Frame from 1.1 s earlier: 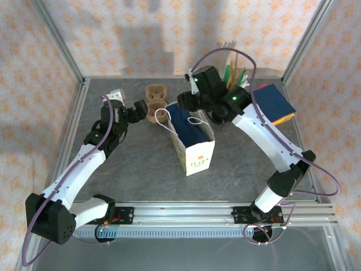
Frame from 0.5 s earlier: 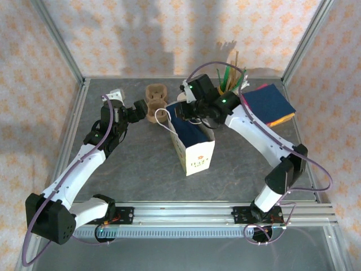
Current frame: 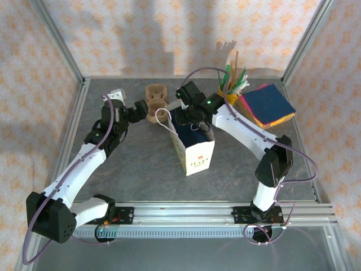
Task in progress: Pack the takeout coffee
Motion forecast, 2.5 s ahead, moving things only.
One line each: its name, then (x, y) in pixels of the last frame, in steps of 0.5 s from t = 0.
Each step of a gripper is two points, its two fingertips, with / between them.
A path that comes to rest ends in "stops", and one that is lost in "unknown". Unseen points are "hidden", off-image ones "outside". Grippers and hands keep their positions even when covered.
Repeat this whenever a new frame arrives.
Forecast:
robot's left gripper: (123, 108)/(142, 102) (123, 107)/(142, 102) (108, 101)/(129, 93) (93, 123)/(112, 112) (87, 123)/(106, 113) (96, 134)/(116, 127)
robot's right gripper: (179, 119)/(183, 118) (176, 101)/(184, 100) (242, 85)/(259, 91) (258, 123)/(276, 134) (252, 121)/(271, 130) (249, 124)/(268, 131)

